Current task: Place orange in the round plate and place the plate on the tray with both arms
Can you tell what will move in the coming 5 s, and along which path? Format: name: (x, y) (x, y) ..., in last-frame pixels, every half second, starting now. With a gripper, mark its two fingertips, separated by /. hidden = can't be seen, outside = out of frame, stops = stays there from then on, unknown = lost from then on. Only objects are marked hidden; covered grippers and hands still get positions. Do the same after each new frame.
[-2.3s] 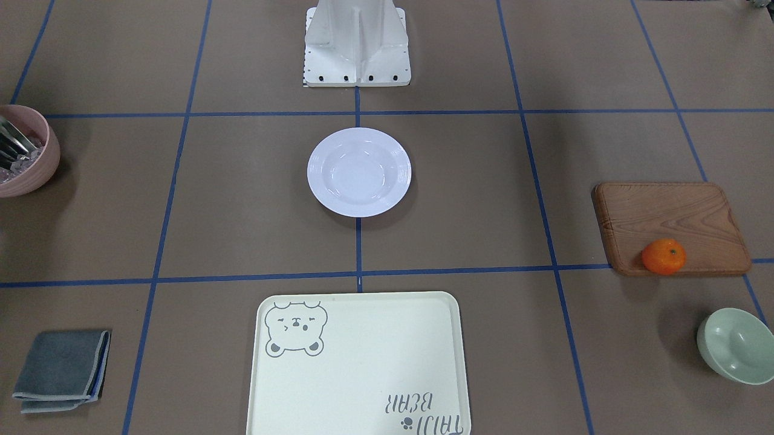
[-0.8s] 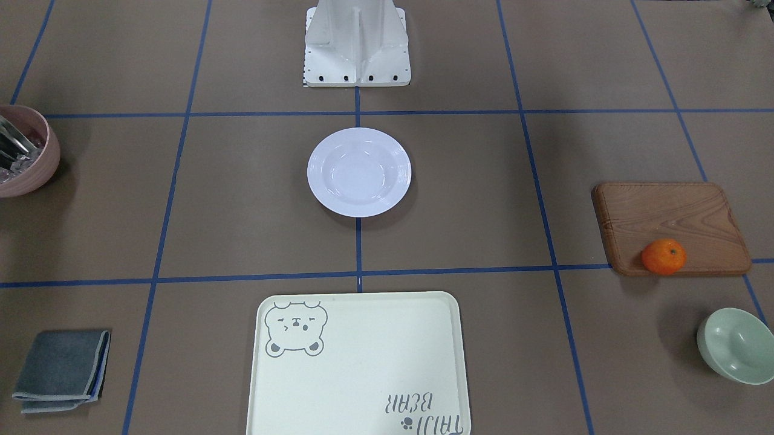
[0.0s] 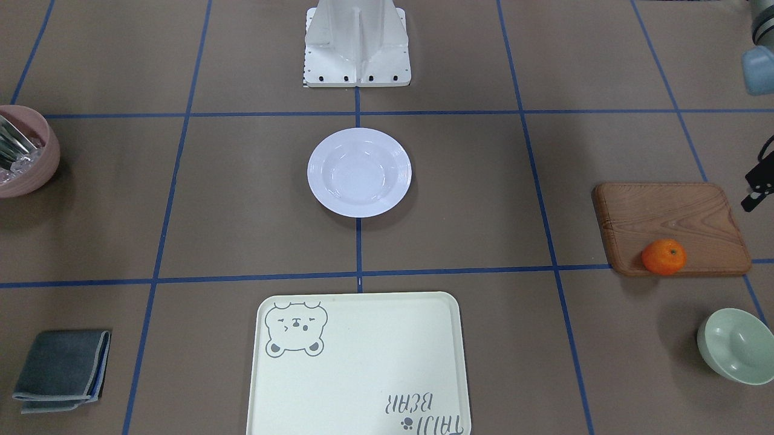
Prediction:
orange: (663, 256) (663, 256) (662, 256) (661, 257) (659, 257) (647, 252) (588, 235) (509, 212) (430, 188) (366, 169) (363, 170)
robot's left gripper: outside/(746, 210) (729, 254)/(682, 246) (697, 261)/(653, 253) (687, 262)/(643, 255) (676, 260)/(639, 254) (662, 257)/(629, 249) (594, 238)/(557, 235) (464, 201)/(429, 203) (405, 170)/(373, 173) (379, 169)/(349, 174) (378, 166)/(340, 171)
robot's right gripper: outside (36, 228)/outside (48, 226)/outside (50, 226)/outside (50, 226)/outside (52, 225)/outside (70, 223)/(12, 235) (115, 219)/(66, 226) (172, 209)/(128, 213) (193, 198)/(151, 204) (201, 194)/(158, 201)

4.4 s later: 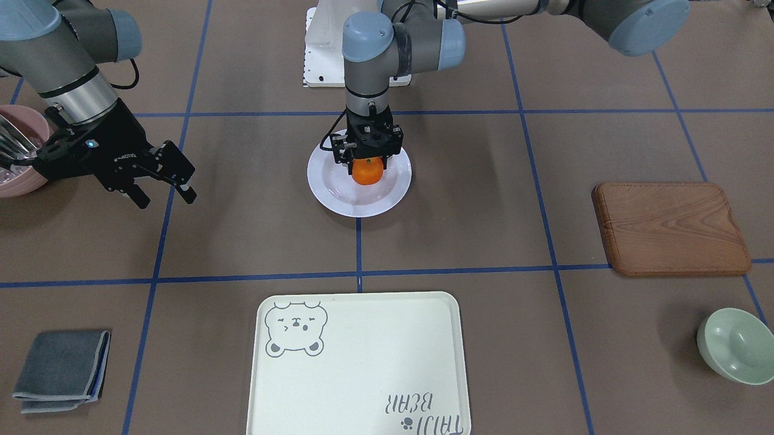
robot's left gripper: (383, 168)/(352, 173) (378, 169)/(344, 174) (408, 160)/(364, 161) (531, 184)/(481, 179) (718, 211)/(660, 199) outside outside stops
robot's right gripper: (191, 200)/(148, 205) (199, 195)/(157, 201) (212, 190)/(172, 197) (250, 177)/(214, 181) (282, 155)/(253, 157) (306, 133)/(281, 136) (331, 127)/(310, 127) (337, 138)/(316, 136) (338, 147)/(318, 144) (338, 156)/(322, 153) (339, 158)/(329, 156)

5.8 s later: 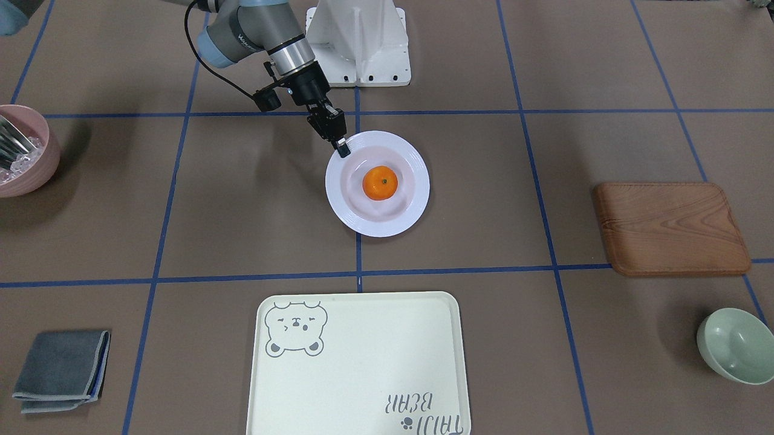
orange: (380, 182) (378, 214) (376, 245) (363, 311) (350, 377) (361, 391) stops
white round plate: (377, 184) (374, 206) (371, 228) (360, 291) (350, 355) (363, 369) (367, 372) stops
robot's right gripper: (346, 156)/(344, 155) (349, 152)/(349, 153) (336, 180)/(336, 180) (316, 267)/(316, 267) (334, 317)/(334, 316) (351, 323)/(351, 322) (362, 304)/(356, 298) (345, 271)/(311, 258) (236, 267)/(188, 261) (48, 257)/outside outside

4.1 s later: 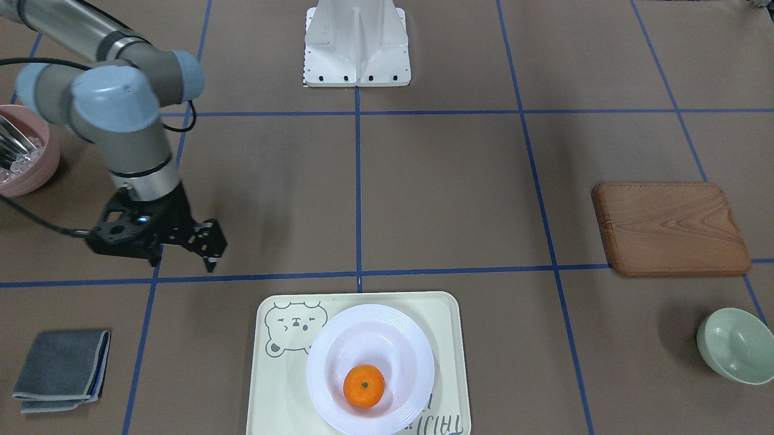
robot's right gripper: (197, 267)/(144, 263) outside outside outside outside outside outside outside outside outside outside

